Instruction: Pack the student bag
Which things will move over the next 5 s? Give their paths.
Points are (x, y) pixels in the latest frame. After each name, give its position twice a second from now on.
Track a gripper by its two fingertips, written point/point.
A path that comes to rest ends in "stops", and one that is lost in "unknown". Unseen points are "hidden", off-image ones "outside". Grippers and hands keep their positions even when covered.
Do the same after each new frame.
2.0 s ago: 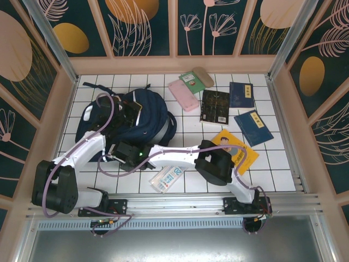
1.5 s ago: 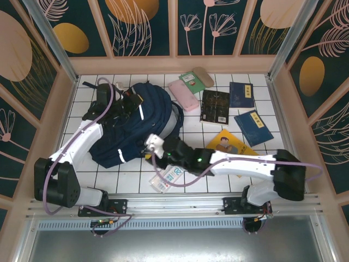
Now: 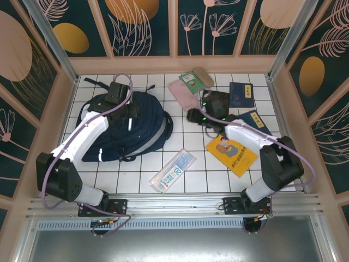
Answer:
black book: (215, 108) (215, 108) (215, 108) (215, 108) (215, 107) (211, 105) (209, 104) (209, 105) (211, 106) (209, 109) (204, 113)
left gripper: (137, 109)/(136, 114) (173, 106)/(171, 110) (197, 105)/(195, 109) (205, 106)/(203, 112) (208, 109)/(205, 115) (206, 109)/(203, 115) (204, 109)/(201, 115) (203, 110)/(200, 116) (202, 111)/(199, 117) (200, 113)/(198, 119) (198, 115)/(196, 121)
right gripper: (188, 114)/(190, 119) (212, 106)/(214, 111) (226, 102)/(229, 108) (225, 104)/(228, 110) (224, 103)/(227, 109) (222, 99)/(226, 108) (219, 97)/(224, 107) (219, 99)/(224, 108) (219, 103)/(224, 111) (217, 108)/(221, 115) (213, 114)/(217, 119)

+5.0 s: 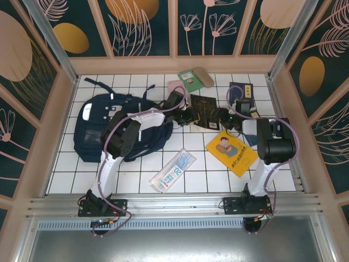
black book: (204, 113) (201, 113) (197, 110) (194, 107) (192, 102) (189, 95) (187, 85) (185, 73) (185, 73) (187, 80) (185, 99)
pink pencil case: (179, 96) (177, 95) (174, 95) (173, 94) stops
left gripper: (198, 115)/(196, 121) (199, 112)/(197, 117) (198, 107)/(195, 113) (195, 105)/(193, 110) (191, 102)/(186, 110) (187, 98)/(179, 111) (185, 90)/(174, 108) (185, 78)/(174, 99) (182, 76)/(172, 95) (179, 81)/(171, 95) (179, 98)/(172, 103)
right gripper: (213, 114)/(217, 119) (209, 117)/(215, 124) (205, 117)/(211, 130) (205, 119)/(210, 128) (204, 112)/(208, 121) (203, 103)/(207, 112) (201, 94)/(204, 102) (198, 84)/(201, 93) (200, 85)/(202, 93) (201, 90)/(203, 97) (199, 106)/(201, 112)

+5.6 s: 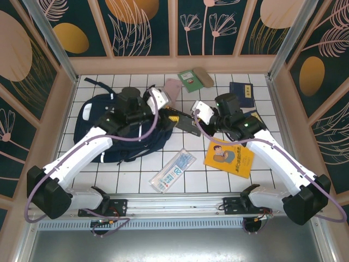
black book: (182, 120) (181, 128) (182, 130) (182, 132) (182, 134) (182, 129) (184, 120) (189, 118) (193, 116) (193, 119) (193, 122)
left gripper: (178, 118)/(174, 112) (175, 131)/(167, 108) (175, 132)/(169, 113) (172, 135)/(167, 116) (170, 137)/(165, 118) (170, 132)/(161, 111) (167, 119)/(149, 98) (159, 117)/(147, 107) (151, 114)/(145, 116) (149, 115)/(144, 120) (147, 116)/(145, 119)
right gripper: (196, 123)/(198, 130) (194, 128)/(194, 135) (195, 129)/(194, 136) (195, 126)/(191, 141) (195, 124)/(188, 144) (193, 130)/(190, 135) (199, 125)/(196, 130) (202, 122)/(201, 127) (205, 120)/(206, 124) (205, 123)/(206, 126) (204, 124)/(205, 128)

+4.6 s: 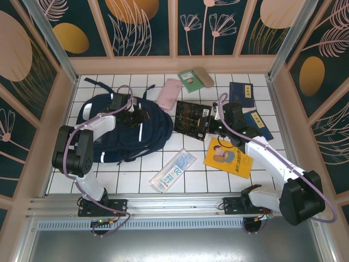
navy blue backpack: (122, 127) (124, 127) (131, 123) (137, 123) (141, 124) (140, 124) (137, 124) (128, 127) (113, 132) (107, 134) (107, 134)
black book: (193, 120) (194, 122) (195, 109) (178, 118) (167, 124) hidden hidden hidden hidden hidden hidden
yellow book: (229, 158) (229, 158) (229, 158) (229, 158) (229, 158) (229, 158) (229, 158) (229, 158) (229, 158) (219, 156) (207, 154)
clear plastic stationery pack: (173, 171) (173, 171) (173, 171) (173, 171) (173, 171) (173, 171) (173, 171) (173, 171) (173, 171) (170, 172) (166, 175)
left gripper: (148, 116)/(145, 120) (147, 116)/(145, 119) (136, 101)/(135, 104) (136, 100)/(135, 103) (136, 99)/(135, 103) (136, 100)/(135, 103) (133, 100)/(132, 103) (137, 103)/(135, 107) (144, 108)/(141, 113) (165, 118)/(162, 123) (190, 131)/(188, 134)
right gripper: (204, 124)/(206, 128) (203, 124)/(204, 128) (207, 117)/(208, 121) (185, 120)/(186, 124) (165, 123)/(166, 127) (156, 122)/(157, 127) (158, 117)/(159, 123) (182, 122)/(184, 128) (220, 134)/(223, 140) (226, 139)/(231, 145) (216, 140)/(221, 147)

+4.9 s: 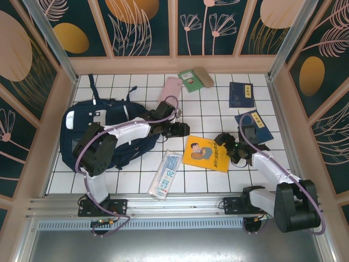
navy blue backpack: (107, 134) (107, 134) (107, 134) (107, 134) (107, 134) (104, 133) (100, 132) stops
yellow book: (207, 154) (207, 154) (206, 149) (204, 146) (204, 145) (204, 145) (205, 145) (205, 145) (202, 146) (200, 147) (199, 146)
clear plastic stationery pack: (166, 175) (166, 175) (166, 175) (166, 175) (166, 175) (162, 166) (158, 157) stops
left gripper: (189, 129)/(187, 133) (195, 136)/(192, 140) (201, 126)/(199, 130) (190, 130)/(187, 134) (186, 153)/(183, 157) (184, 144)/(181, 149) (185, 133)/(182, 138) (194, 143)/(190, 149) (193, 143)/(189, 149) (191, 142)/(188, 148) (190, 139)/(186, 147)
right gripper: (215, 140)/(220, 146) (220, 144)/(225, 150) (214, 144)/(220, 150) (211, 142)/(217, 148) (210, 142)/(216, 148) (213, 141)/(218, 147) (214, 137)/(219, 144) (210, 127)/(215, 133) (208, 132)/(213, 138) (206, 137)/(211, 143) (206, 139)/(210, 145)

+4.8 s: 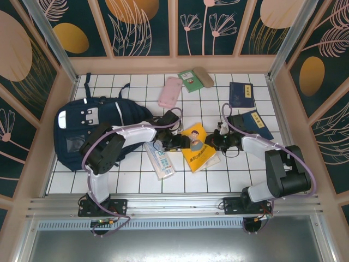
yellow book: (199, 147) (199, 143) (199, 141) (196, 133) (188, 114) (182, 101) (179, 92) (188, 102) (196, 113) (193, 117) (192, 117)
left gripper: (190, 142)/(188, 148) (189, 135)/(184, 145) (187, 132)/(182, 142) (182, 123)/(179, 130) (175, 106)/(172, 112) (169, 96)/(166, 103) (162, 90)/(160, 97) (149, 97)/(146, 103) (127, 103)/(124, 109) (130, 109)/(127, 113) (131, 111)/(128, 115)
right gripper: (205, 140)/(209, 146) (207, 137)/(211, 143) (208, 134)/(213, 142) (210, 128)/(216, 141) (207, 115)/(214, 133) (196, 105)/(200, 120) (188, 98)/(191, 110) (194, 105)/(198, 112) (201, 114)/(204, 120) (199, 118)/(203, 123) (198, 118)/(202, 123)

